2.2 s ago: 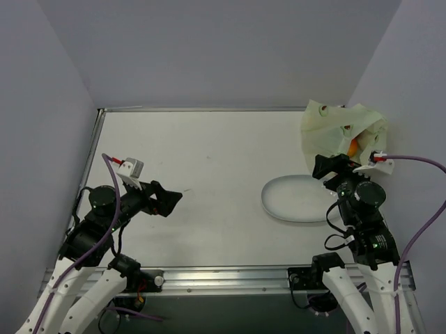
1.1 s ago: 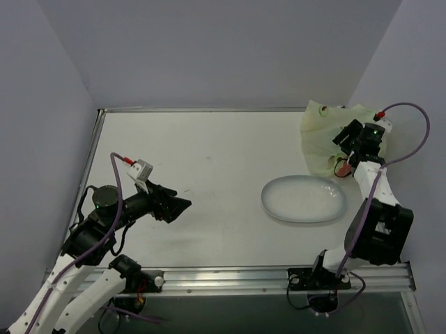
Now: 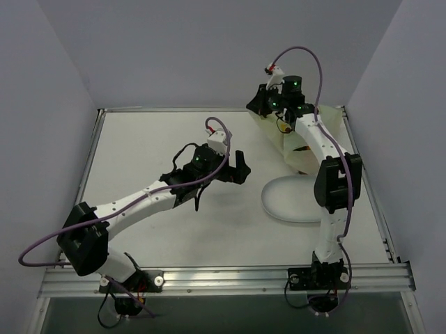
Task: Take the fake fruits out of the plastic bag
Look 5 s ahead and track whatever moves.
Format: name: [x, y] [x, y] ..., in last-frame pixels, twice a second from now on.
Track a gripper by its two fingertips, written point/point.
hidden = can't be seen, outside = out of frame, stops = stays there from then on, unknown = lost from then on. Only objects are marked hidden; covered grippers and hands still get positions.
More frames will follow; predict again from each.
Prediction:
pale green plastic bag: [300, 136] [292, 135] [287, 134] [286, 135] [281, 136] [277, 134] [279, 133] stops
pink peach: [303, 166] [292, 163] [285, 161] [288, 162] [288, 162] [284, 157] [291, 152] [291, 152] [291, 152] [293, 153] [294, 168]
green lime: [301, 150] [290, 147] [283, 146] [284, 148] [280, 150] [272, 149] stops
yellow banana bunch: [286, 129] [278, 130] [274, 133] [274, 135] [275, 138] hidden hidden hidden hidden hidden hidden
robot's left gripper: [232, 163]/[251, 169] [235, 142]/[255, 147] [244, 132]/[262, 138] [248, 145]/[248, 145] [247, 156]/[247, 156] [267, 167]/[267, 167] [262, 157]/[262, 157] [261, 154]/[261, 154] [263, 154]/[263, 154] [262, 155]/[262, 155] [259, 147]/[259, 147]
robot's right gripper: [247, 105]/[247, 105] [256, 123]/[274, 122] [278, 136]/[290, 138] [307, 148]/[311, 149] [266, 103]/[266, 103] [315, 125]/[333, 134] [302, 137]/[314, 140] [284, 154]/[301, 158] [282, 149]/[298, 151] [284, 146]/[299, 148] [281, 169]/[295, 173]

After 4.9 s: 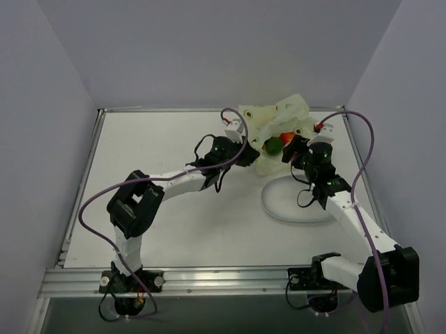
pink peach: [297, 156] [286, 197] [286, 204] [289, 202] stops
green lime: [274, 146] [274, 146] [274, 146] [274, 146] hidden hidden [292, 163] hidden hidden [309, 197] [309, 197]
robot's right gripper: [285, 149]/[300, 152] [275, 194]/[289, 199] [275, 176]/[293, 181] [270, 156]/[285, 161] [265, 147]/[280, 152] [267, 149]/[278, 152] [282, 167]/[294, 172] [300, 184]/[315, 196] [292, 167]/[296, 169] [276, 144]/[290, 145] [278, 140]/[298, 134]

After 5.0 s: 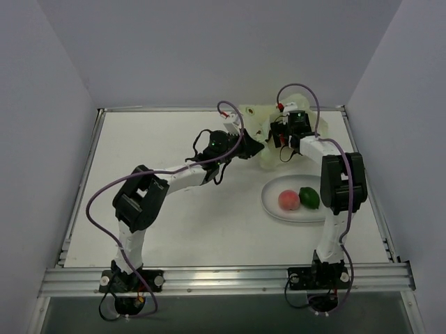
orange-red mango: [284, 139] [283, 138] [282, 138] [282, 137] [276, 135] [277, 134] [273, 163] [267, 193] hidden [275, 200] [275, 200]
robot's left gripper: [264, 145]/[264, 145] [263, 153]/[263, 153] [262, 152]/[262, 152] [261, 150]/[261, 150] [255, 147]/[255, 147] [256, 146]/[256, 146] [256, 143]/[256, 143] [252, 150]/[252, 150] [251, 151]/[251, 151] [247, 153]/[247, 153] [245, 151]/[245, 151]
robot's right gripper: [279, 139]/[299, 134] [279, 142]/[297, 136] [283, 139]/[288, 138] [276, 130]/[294, 126] [270, 135]/[278, 132] [273, 136]/[282, 135] [269, 170]/[279, 171] [261, 202]/[272, 203] [261, 201]/[277, 202] [273, 159]/[276, 159] [252, 145]/[264, 147]

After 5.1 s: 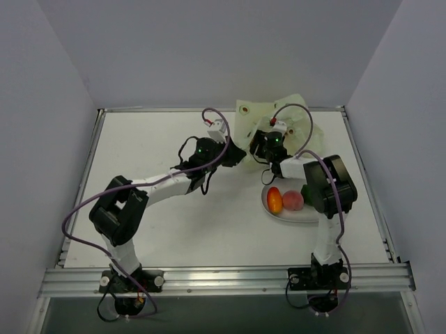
green lime: [311, 196] [311, 196] [311, 196] [311, 196] [311, 196] [311, 196] hidden hidden hidden hidden [316, 203]
yellow banana bunch: hidden hidden hidden [266, 133] [264, 140] [269, 150] [290, 162] [297, 176] [302, 179] [300, 186] [300, 186]
robot's left gripper: [247, 152]/[247, 152] [244, 167]/[244, 167] [244, 169]/[244, 169] [246, 163]/[246, 163] [245, 147]/[245, 147] [242, 141]/[242, 141] [246, 145]/[246, 145] [252, 150]/[252, 150] [253, 150]/[253, 150] [255, 153]/[255, 153] [258, 156]/[258, 156]
robot's right gripper: [251, 144]/[263, 147] [248, 137]/[260, 140] [250, 136]/[255, 137] [251, 140]/[252, 140] [249, 148]/[250, 148] [252, 158]/[253, 158] [279, 171]/[280, 171] [283, 180]/[285, 180] [282, 182]/[287, 184] [287, 167]/[290, 168] [267, 158]/[285, 161]

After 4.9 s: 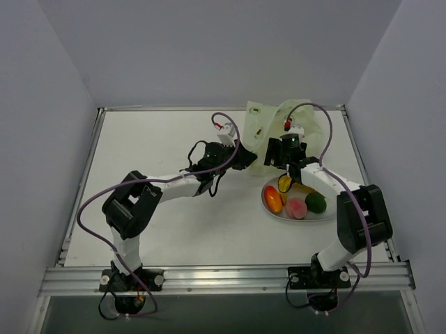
pale green plastic bag: [282, 136] [282, 136] [282, 137] [282, 136] [282, 136] [282, 136] [282, 136] [282, 137] [252, 145] [223, 151] [219, 150]
small red fruit with stem: hidden [302, 135] [302, 135] hidden [307, 138] [307, 138] [307, 138] hidden [265, 145] [234, 143] [233, 143]
robot's left gripper: [258, 156]/[258, 156] [258, 158]/[258, 158] [258, 159]/[258, 159] [256, 154]/[256, 154] [257, 155]/[257, 155] [257, 154]/[257, 154] [257, 155]/[257, 155] [255, 155]/[255, 155] [252, 154]/[252, 154] [222, 182]/[222, 182] [197, 174]/[216, 175]
robot's right gripper: [268, 159]/[286, 162] [268, 153]/[283, 155] [264, 148]/[276, 149] [300, 163]/[312, 169] [335, 184]/[344, 194] [327, 185]/[336, 195] [317, 162]/[318, 163] [279, 150]/[281, 150] [241, 134]/[248, 135] [235, 149]/[251, 152] [226, 140]/[240, 146]

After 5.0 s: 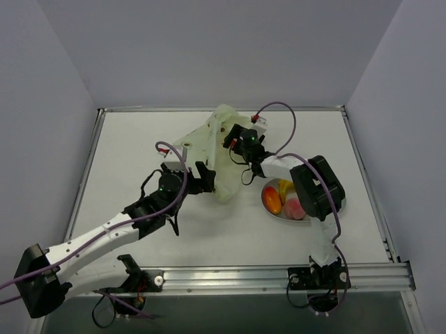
pale green plastic bag: [219, 150] [222, 143] [224, 146] [224, 151] [220, 160] [211, 165] [209, 167] [211, 166] [214, 165] [220, 164] [222, 165]
small red fruit with stem: [233, 143] [238, 137] [235, 137] [236, 139] hidden [239, 170] [238, 170] [237, 168] [237, 166] [259, 171] [293, 180]
robot's left gripper: [195, 170]/[214, 170] [182, 128]/[199, 122] [191, 120]/[203, 116] [210, 129]/[210, 129] [197, 107]/[197, 107] [193, 130]/[193, 130] [193, 132]/[193, 132] [192, 132]/[192, 132] [192, 136]/[192, 136] [196, 131]/[196, 131] [185, 118]/[200, 114]
robot's right gripper: [226, 138]/[240, 144] [230, 130]/[242, 137] [228, 147]/[234, 149] [231, 147]/[239, 149] [210, 175]/[218, 176] [224, 165]/[238, 168] [225, 151]/[242, 153] [223, 163]/[241, 164] [227, 161]/[241, 162] [247, 159]/[262, 162] [292, 176]/[307, 184]

